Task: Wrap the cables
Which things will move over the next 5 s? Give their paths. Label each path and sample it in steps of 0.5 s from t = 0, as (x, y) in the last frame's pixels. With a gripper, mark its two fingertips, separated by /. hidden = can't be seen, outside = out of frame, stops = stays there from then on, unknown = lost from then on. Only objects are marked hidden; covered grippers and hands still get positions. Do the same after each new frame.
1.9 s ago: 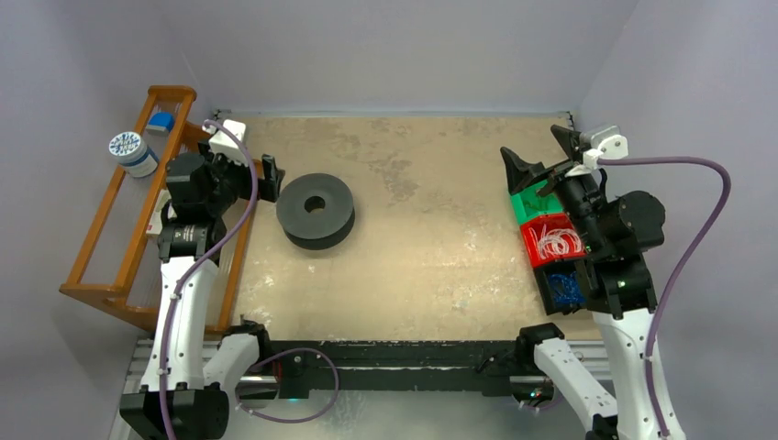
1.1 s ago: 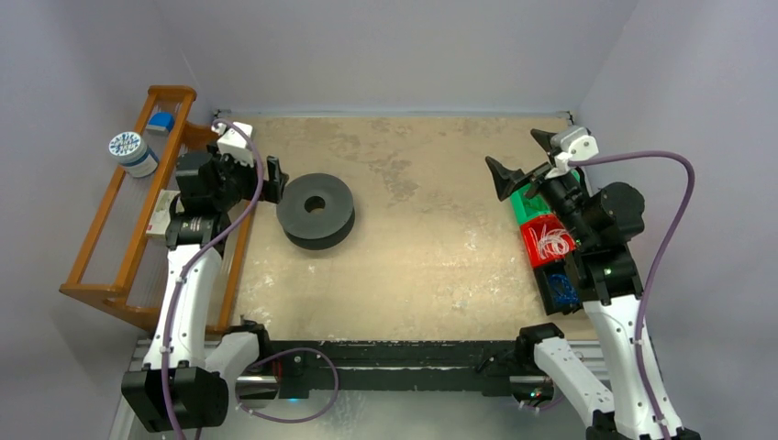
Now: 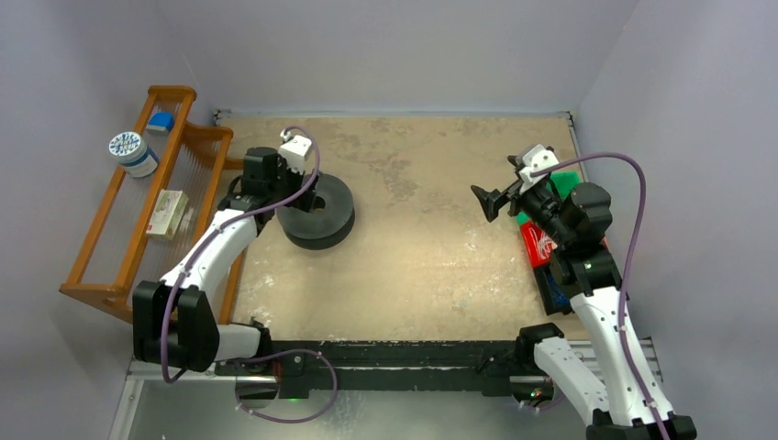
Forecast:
thin white cable: (557, 242) (557, 242) hidden (557, 242) hidden hidden (557, 242) (557, 242) (557, 242) (551, 236) (520, 214)
robot's left gripper: (284, 181)/(315, 195) (297, 192)/(325, 207) (303, 199)/(330, 216) (310, 203)/(335, 220) stops
robot's right gripper: (474, 183)/(509, 156) (496, 167)/(537, 152) (519, 211)/(556, 196) (534, 231)/(565, 218) (539, 233)/(568, 222) (533, 228)/(560, 218) (535, 232)/(557, 225) (535, 232)/(552, 226) (542, 230)/(546, 229) (550, 200)/(550, 200) (505, 156)/(505, 156)

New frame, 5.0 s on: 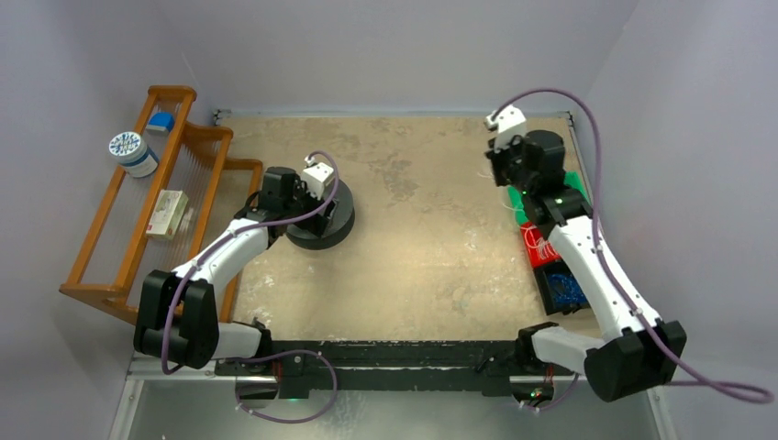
thin white cable: (518, 213) (474, 205) (474, 212) (485, 221) stops
robot's left gripper: (306, 205)/(332, 222) (299, 177)/(328, 197) (310, 184)/(336, 206) (326, 188)/(350, 211) (383, 175)/(407, 200) (402, 188)/(429, 206) (406, 188)/(434, 204) (399, 192)/(427, 208) (398, 197)/(425, 213) stops
robot's right gripper: (494, 156)/(494, 156) (409, 148)/(410, 147) (392, 174)/(416, 156) (484, 189)/(515, 169) (540, 217)/(576, 207) (534, 229)/(563, 221) (530, 230)/(551, 222) (550, 234)/(567, 230) (550, 233)/(564, 230) (550, 241)/(564, 238) (558, 234)/(575, 231)

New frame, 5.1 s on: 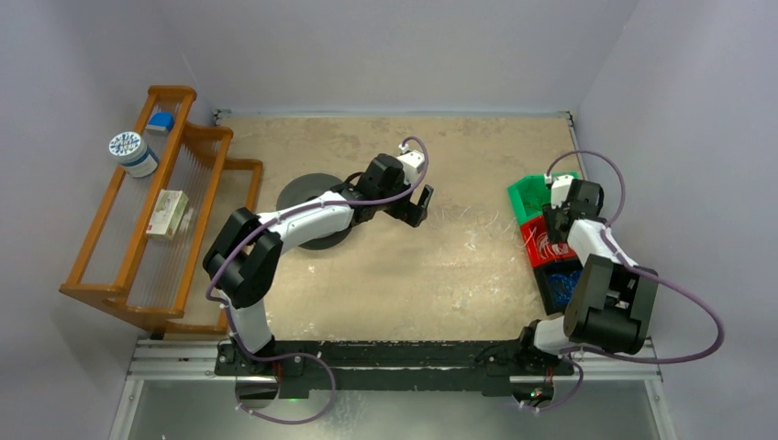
robot's left gripper: (399, 199)/(426, 216) (399, 199)/(427, 216) (399, 200)/(427, 216) (399, 200)/(426, 216) (399, 200)/(426, 217) (399, 202)/(426, 218) (392, 195)/(420, 211) (357, 152)/(391, 164) (410, 183)/(439, 201) (417, 206)/(443, 218) (423, 212)/(437, 218)
robot's right gripper: (556, 237)/(573, 233) (563, 236)/(565, 236) (564, 220)/(574, 218) (554, 236)/(565, 234) (560, 233)/(560, 233) (565, 223)/(565, 223) (522, 166)/(522, 166) (449, 91)/(449, 91) (513, 153)/(535, 146) (523, 174)/(547, 168) (520, 173)/(544, 167)

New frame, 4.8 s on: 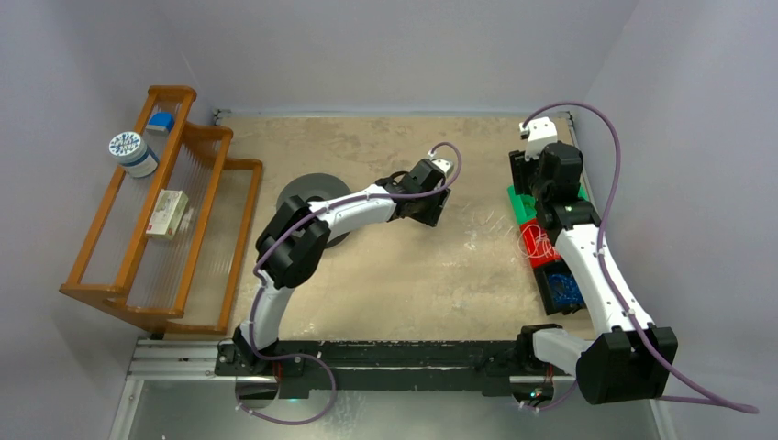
thin white cable: (492, 225) (492, 225) (481, 221) (423, 199) (414, 199) (408, 199) (407, 199) (404, 194) (383, 179) (376, 181) (374, 181)
robot's left gripper: (422, 213)/(437, 220) (428, 209)/(436, 213) (422, 207)/(423, 207) (315, 111)/(316, 111) (299, 121)/(300, 121) (285, 120)/(286, 120) (264, 113)/(265, 112) (262, 103)/(263, 102) (248, 102)/(249, 102) (276, 118)/(277, 118) (281, 126)/(282, 126)
robot's right gripper: (522, 172)/(546, 167) (519, 178)/(543, 172) (518, 184)/(547, 176) (541, 224)/(569, 215) (543, 231)/(568, 224) (544, 243)/(564, 238) (554, 237)/(554, 237) (544, 175)/(545, 174) (475, 171)/(483, 166) (470, 178)/(486, 168) (437, 180)/(449, 168)

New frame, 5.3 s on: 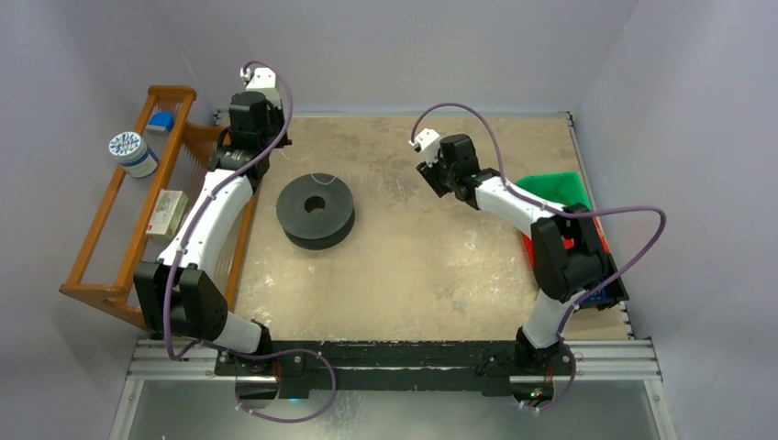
robot's right gripper: (437, 182)/(449, 170) (457, 198)/(466, 188) (445, 183)/(452, 175) (449, 192)/(456, 183) (450, 196)/(455, 188) (449, 193)/(449, 192) (457, 179)/(457, 179) (440, 184)/(443, 180) (425, 185)/(431, 178) (416, 177)/(427, 169) (421, 182)/(421, 182)

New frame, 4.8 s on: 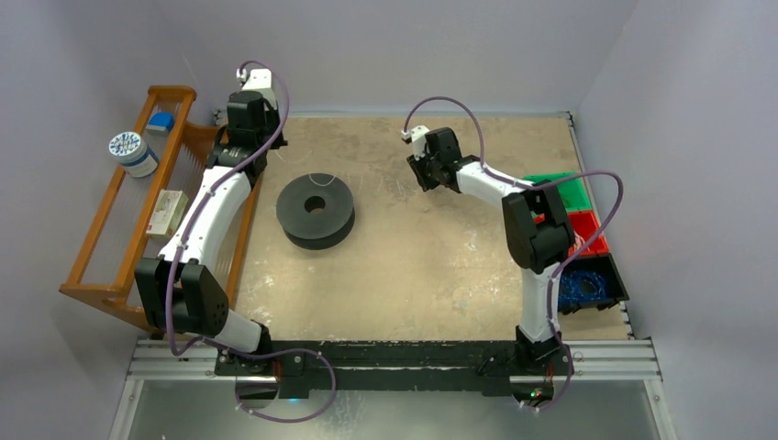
thin white cable: (370, 180) (380, 180) (391, 180) (404, 181) (410, 182) (416, 185) (421, 193) stops
robot's left gripper: (275, 129)/(276, 129) (270, 114)/(271, 114) (269, 97)/(271, 97) (304, 114)/(309, 115) (354, 156)/(365, 161) (372, 171)/(388, 180) (374, 182)/(389, 191) (383, 168)/(402, 179) (473, 171)/(496, 187) (469, 182)/(493, 191) (482, 180)/(502, 187)
robot's right gripper: (420, 182)/(426, 178) (431, 143)/(431, 143) (445, 128)/(445, 128) (463, 101)/(463, 101) (482, 123)/(482, 123) (492, 127)/(492, 127) (460, 154)/(474, 149) (483, 133)/(508, 123) (571, 164)/(604, 166) stops

